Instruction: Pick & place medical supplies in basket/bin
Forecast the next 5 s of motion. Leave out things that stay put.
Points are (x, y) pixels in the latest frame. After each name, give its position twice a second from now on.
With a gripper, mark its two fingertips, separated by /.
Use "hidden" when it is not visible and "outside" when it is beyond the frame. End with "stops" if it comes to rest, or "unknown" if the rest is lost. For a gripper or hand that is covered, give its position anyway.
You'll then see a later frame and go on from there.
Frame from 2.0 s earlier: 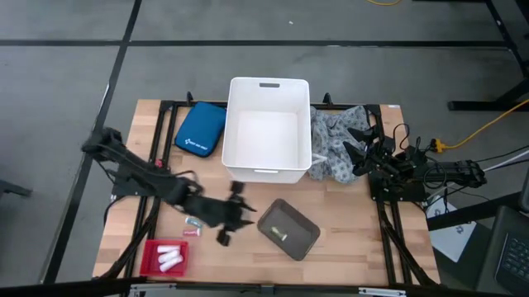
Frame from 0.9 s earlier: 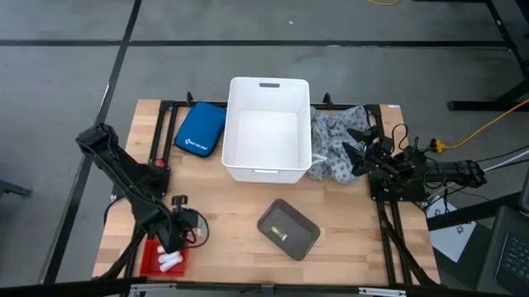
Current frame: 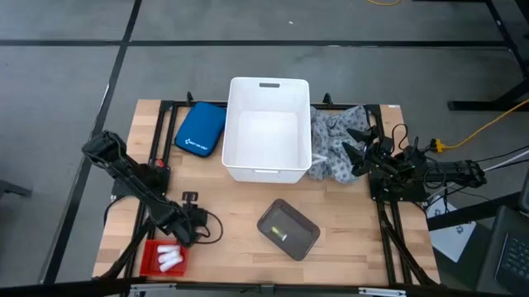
small blue vial: hidden hidden hidden hidden hidden hidden (259, 210) (277, 213) (285, 222) (289, 225) (289, 225)
robot's left gripper: (200, 213)/(200, 221) (214, 203)/(214, 206) (214, 200)/(213, 211) (214, 202)/(213, 214) (216, 207)/(215, 213) (224, 209)/(223, 214) (259, 206)/(258, 212) (287, 211)/(285, 216) (294, 217)/(289, 226) (254, 216)/(250, 225) (212, 227)/(211, 238)

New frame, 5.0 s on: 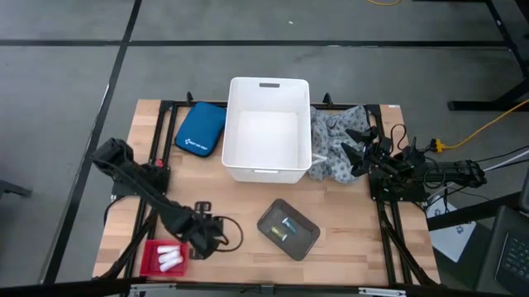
pink vial with white cap: hidden hidden hidden hidden hidden hidden hidden (282, 212) (288, 215) (291, 219) (293, 219)
robot's left gripper: (212, 227)/(211, 238) (202, 230)/(202, 241) (200, 230)/(201, 241) (197, 227)/(197, 237) (197, 228)/(197, 236) (202, 225)/(201, 231) (221, 222)/(220, 228) (268, 208)/(266, 214) (294, 211)/(291, 217) (297, 214)/(295, 220) (300, 212)/(294, 224)

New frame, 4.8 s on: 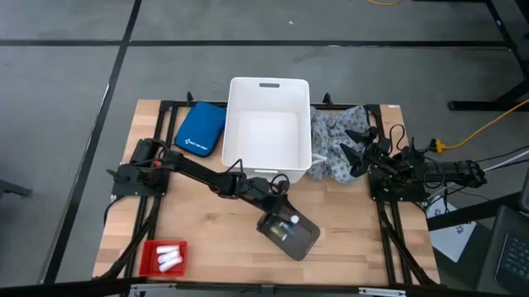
robot's left gripper: (298, 211)/(294, 221) (298, 199)/(294, 213) (271, 180)/(268, 193) (262, 175)/(260, 187) (262, 178)/(259, 190) (260, 185)/(257, 197) (260, 185)/(256, 197) (260, 185)/(256, 197) (259, 187)/(255, 199) stops
robot's right gripper: (341, 144)/(345, 131) (346, 135)/(353, 124) (360, 131)/(365, 119) (358, 103)/(374, 95) (359, 117)/(374, 108) (354, 143)/(366, 133) (338, 157)/(348, 148) (332, 158)/(343, 152) (334, 158)/(335, 158) (331, 158)/(331, 158) (335, 152)/(335, 152)

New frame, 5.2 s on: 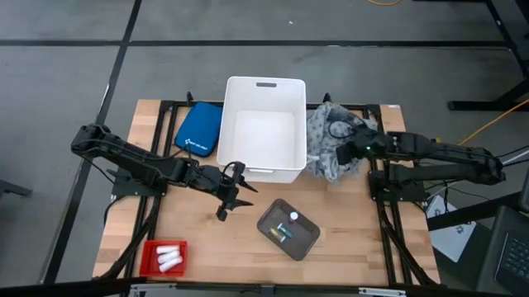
grey patterned hospital gown: (336, 141) (342, 119) (345, 105) (342, 93) (323, 101) (291, 121) (266, 124) (250, 122) (255, 129) (256, 130) (258, 132)
robot's left gripper: (258, 191)/(254, 202) (260, 185)/(257, 197) (261, 177)/(259, 189) (263, 145)/(265, 158) (264, 128)/(268, 143) (265, 122)/(269, 144) (264, 118)/(269, 140) (242, 119)/(243, 124) (256, 124)/(256, 125) (253, 125)/(253, 125) (250, 123)/(250, 124)
robot's right gripper: (340, 147)/(340, 147) (353, 123)/(353, 123) (358, 108)/(358, 108) (359, 97)/(359, 97) (339, 107)/(339, 107) (311, 121)/(311, 121) (278, 124)/(278, 124) (256, 133)/(256, 133) (257, 133)/(257, 133) (259, 137)/(259, 137) (264, 135)/(264, 135)

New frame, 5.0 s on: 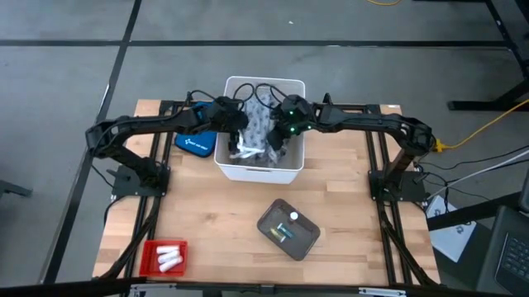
grey patterned hospital gown: (258, 132) (257, 133) (258, 135) (259, 137) (259, 139) (260, 141) stops
robot's left gripper: (250, 123)/(250, 124) (249, 122)/(249, 127) (241, 116)/(242, 127) (240, 123)/(240, 134) (238, 131)/(237, 142) (242, 131)/(242, 140) (247, 116)/(247, 126) (248, 134)/(247, 141) (251, 133)/(251, 139) (253, 126)/(253, 132) (241, 118)/(241, 125)
robot's right gripper: (264, 135)/(264, 135) (261, 139)/(264, 135) (262, 141)/(269, 132) (266, 141)/(272, 133) (268, 134)/(275, 124) (268, 125)/(274, 115) (267, 134)/(272, 124) (261, 151)/(265, 141) (265, 152)/(271, 146) (265, 151)/(271, 144) (258, 138)/(262, 129)

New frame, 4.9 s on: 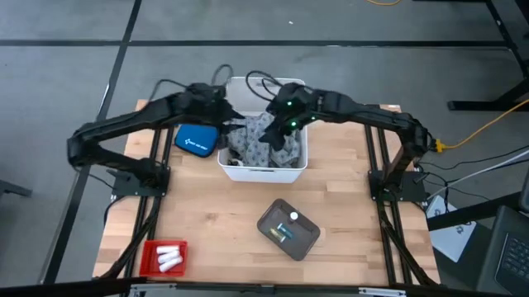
robot's left gripper: (245, 118)/(246, 125) (204, 108)/(204, 118) (154, 110)/(153, 118) (164, 154)/(161, 162) (163, 164)/(159, 172) (174, 147)/(173, 154) (196, 141)/(196, 148) (204, 136)/(206, 141) stops
robot's right gripper: (259, 141)/(264, 132) (273, 145)/(272, 128) (311, 194)/(302, 175) (335, 219)/(322, 201) (351, 203)/(342, 187) (355, 201)/(346, 186) (352, 202)/(344, 187) (334, 193)/(331, 179) stops

